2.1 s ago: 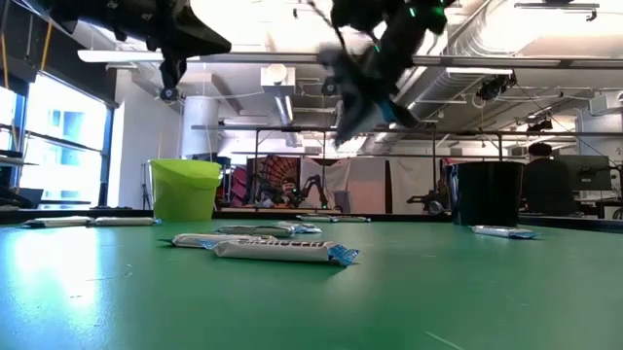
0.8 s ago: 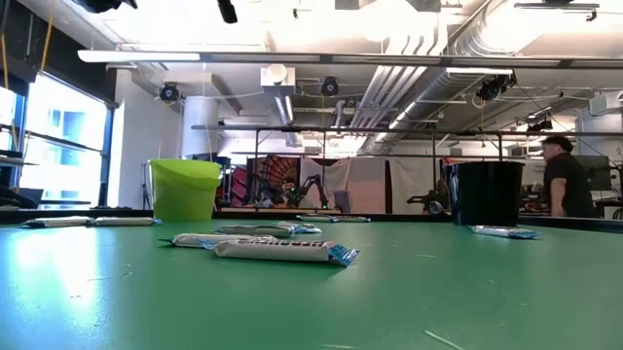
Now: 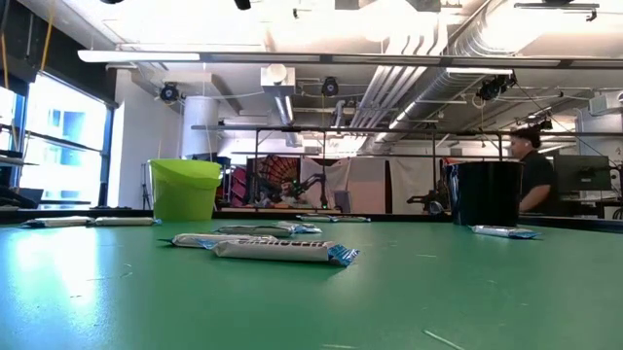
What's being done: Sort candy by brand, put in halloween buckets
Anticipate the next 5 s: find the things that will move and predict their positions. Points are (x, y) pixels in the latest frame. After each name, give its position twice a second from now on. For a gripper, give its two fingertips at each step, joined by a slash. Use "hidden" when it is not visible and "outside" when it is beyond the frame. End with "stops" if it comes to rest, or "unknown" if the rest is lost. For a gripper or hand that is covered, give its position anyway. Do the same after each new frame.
robot's left gripper: outside outside outside outside outside outside outside outside outside outside (14, 73)/(2, 63)
robot's right gripper: outside outside outside outside (306, 16)/(306, 16) (314, 27)/(314, 27) (317, 30)/(317, 30) (317, 31)/(317, 31) (317, 31)/(317, 31) (312, 25)/(312, 25) (301, 49)/(301, 49)

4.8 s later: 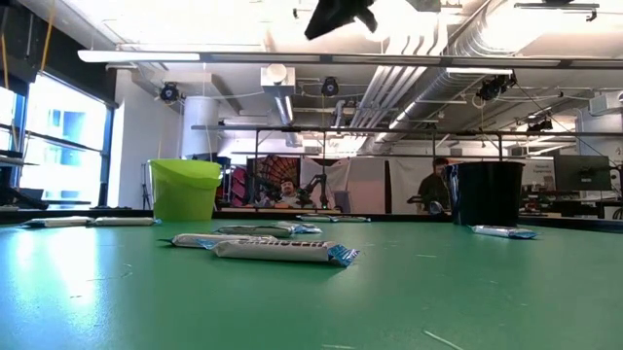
white Hershey's candy bar: (125, 222) (125, 222) (125, 222) (125, 222) (125, 222) (128, 218) (129, 206) (129, 143) (100, 63) hidden hidden
robot's left gripper: outside (65, 121)/(64, 121) (95, 178)/(95, 178) (103, 210)/(103, 216) (101, 224)/(101, 228) (108, 219)/(108, 221) (112, 208)/(113, 209) (113, 154)/(112, 149) (57, 55)/(45, 42) outside outside
robot's right gripper: (307, 36)/(307, 36) (313, 57)/(313, 57) (332, 67)/(332, 67) (333, 68)/(333, 68) stops

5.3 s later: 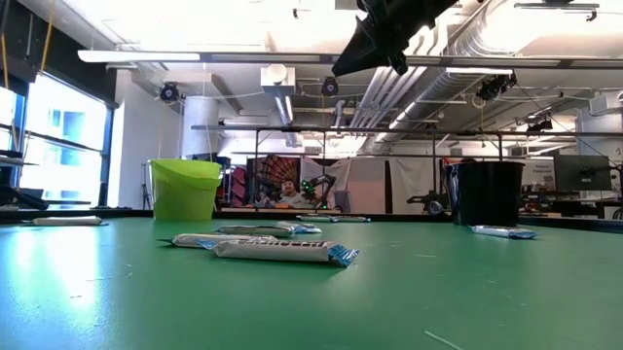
robot's left gripper: outside outside outside outside outside outside (195, 74)/(195, 74) (280, 121)/(280, 121) (300, 170)/(301, 170) (300, 197)/(303, 199) (301, 207)/(303, 210)
robot's right gripper: (334, 73)/(334, 73) (334, 74)/(334, 74) (334, 74)/(334, 74) (334, 74)/(334, 74) (334, 74)/(334, 74) (335, 76)/(335, 76) (343, 77)/(343, 77) (387, 105)/(387, 105) (393, 109)/(393, 109) stops

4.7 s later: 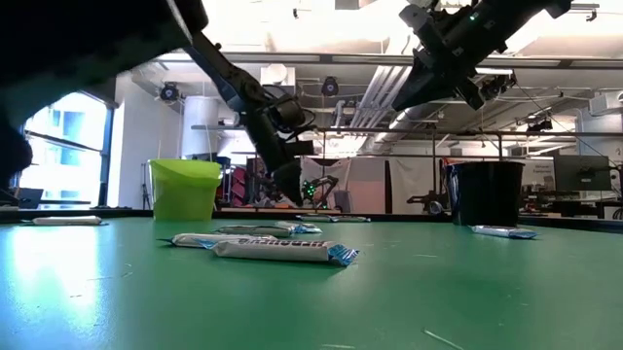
white Hershey's candy bar: (316, 218) (316, 218) (321, 218) (320, 215) (320, 218) (320, 218) (321, 213) (322, 207) (322, 200) (281, 219) (281, 219)
robot's left gripper: (299, 200)/(301, 203) (298, 213)/(300, 216) (300, 217)/(300, 217) (300, 210)/(300, 210) (306, 189)/(306, 189) (308, 206)/(309, 208) (307, 215)/(308, 216) (307, 214)/(307, 214) (307, 194)/(307, 194) (304, 161)/(304, 160) (288, 200)/(285, 201)

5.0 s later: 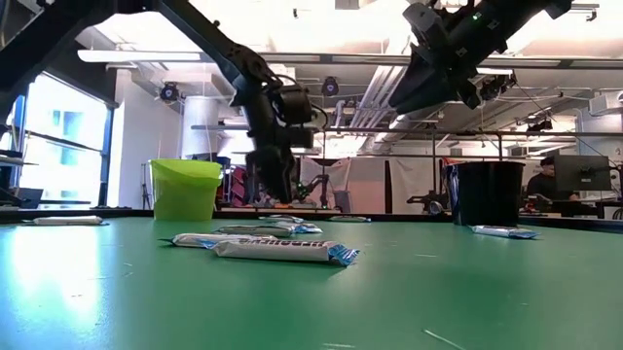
white Hershey's candy bar: (281, 219) (281, 219) (281, 219) (279, 218) (280, 206) (284, 190) (284, 208) (284, 222) (286, 221) (288, 217) (261, 190)
robot's left gripper: (288, 200)/(285, 201) (288, 217)/(281, 222) (287, 223)/(282, 226) (285, 219)/(282, 221) (275, 211)/(272, 211) (290, 172)/(289, 171) (287, 183)/(287, 182) (270, 210)/(277, 210) (261, 224)/(271, 225) (259, 229)/(261, 229) (255, 192)/(255, 192)

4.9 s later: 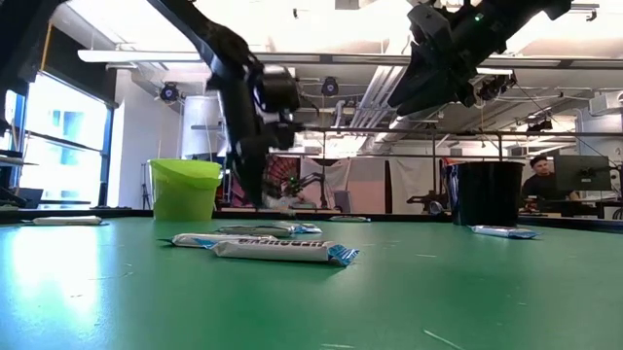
white Hershey's candy bar: (275, 204) (203, 132) (131, 60) hidden hidden hidden hidden hidden hidden hidden hidden
robot's left gripper: (257, 205)/(257, 205) (236, 120)/(236, 120) (84, 39)/(84, 39) outside outside outside outside outside (183, 51)/(181, 48) (260, 168)/(253, 165) (273, 195)/(267, 198)
robot's right gripper: (390, 106)/(397, 115) (389, 109)/(396, 116) (389, 112)/(395, 119) (387, 109)/(394, 118) (386, 107)/(396, 117) (383, 101)/(392, 112) (383, 101)/(392, 112) (392, 111)/(393, 113) (410, 154)/(410, 155) (419, 155)/(419, 155) (417, 154)/(417, 154)

